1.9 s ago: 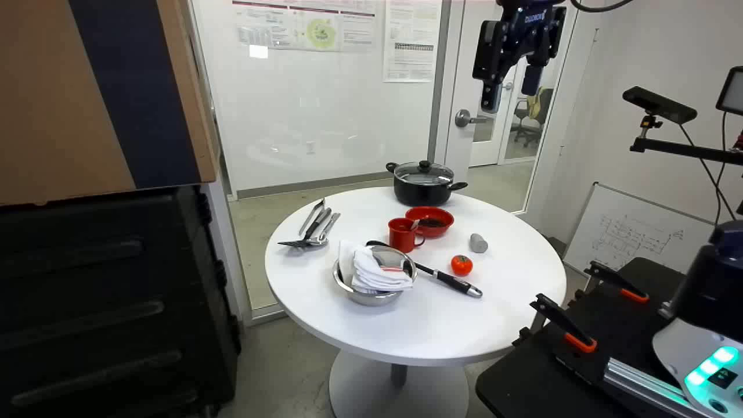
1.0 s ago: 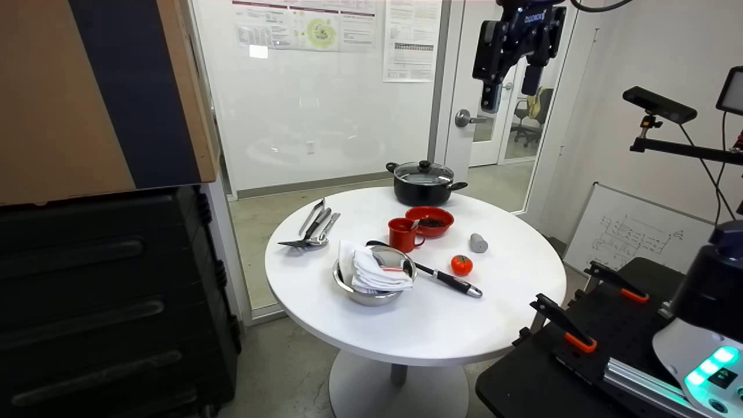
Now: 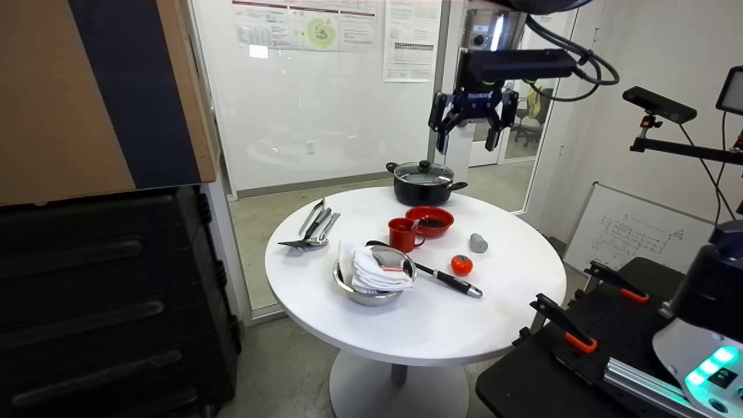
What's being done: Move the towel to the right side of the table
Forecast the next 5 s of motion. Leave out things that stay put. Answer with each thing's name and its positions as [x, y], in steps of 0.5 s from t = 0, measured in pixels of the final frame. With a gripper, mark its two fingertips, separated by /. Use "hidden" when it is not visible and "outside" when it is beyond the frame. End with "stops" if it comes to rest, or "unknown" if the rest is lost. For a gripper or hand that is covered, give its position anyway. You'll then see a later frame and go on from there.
gripper: [486, 150]/[443, 154] [477, 173]/[434, 176] [474, 183]/[433, 189] [445, 204]/[415, 222] [415, 222]/[393, 244] [411, 220]/[389, 242] [390, 246]/[369, 270] [373, 258]/[352, 283] [371, 262]/[356, 280] [367, 270]/[363, 274] [364, 269]/[361, 272]

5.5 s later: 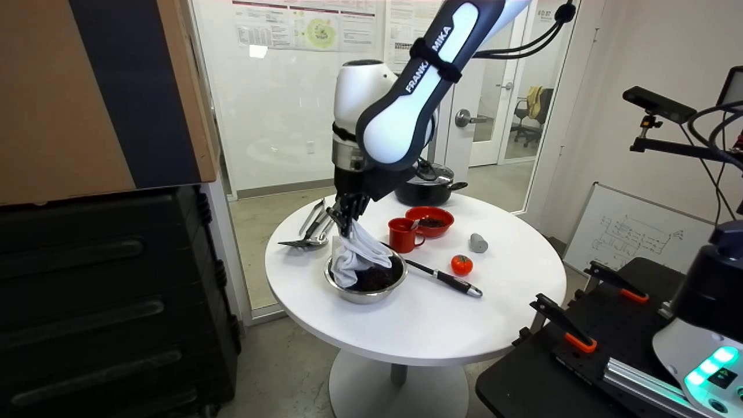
white towel with red stripes: [358, 252] [352, 240] [348, 214] [360, 164] [410, 138] [432, 148] [447, 144] [462, 140] [479, 138] [507, 156] [536, 173]
gripper: [349, 233]/[345, 236] [345, 211]/[342, 212] [342, 171]/[339, 172] [360, 120]/[356, 120] [415, 100]/[412, 100] [437, 106]/[433, 106] [438, 112]/[434, 113] [443, 115]/[439, 115] [486, 104]/[482, 103] [537, 101]/[533, 100] [565, 131]/[561, 130]

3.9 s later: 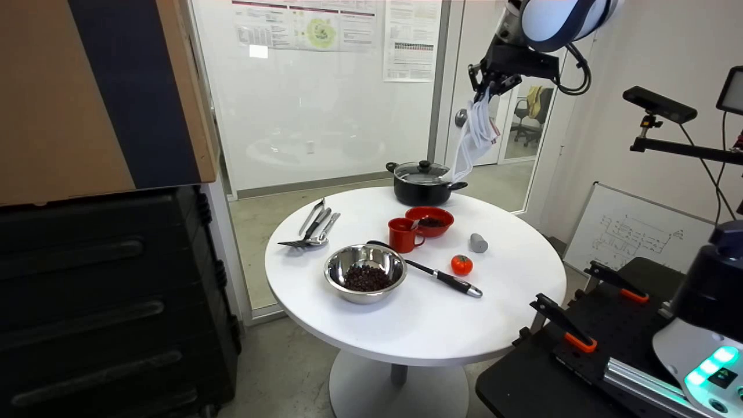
white towel with red stripes: [475, 136] [503, 153] [532, 171] [554, 190] [549, 210] [539, 218] [535, 226] [531, 236] [527, 241] [534, 243] [536, 245]
gripper: [480, 105]/[476, 104] [530, 100]/[526, 99] [564, 126]/[560, 125] [561, 159]/[556, 158] [555, 181]/[551, 181] [540, 190]/[536, 189] [529, 198]/[525, 197] [532, 217]/[528, 216] [527, 224]/[523, 223] [534, 227]/[531, 227] [533, 234]/[530, 233]

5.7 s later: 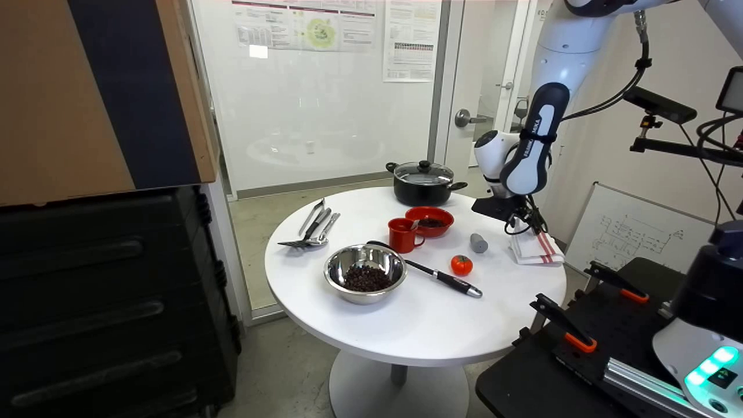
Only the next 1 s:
gripper: [536, 233]/[515, 226] [527, 213]/[504, 205] [522, 176]/[496, 169]

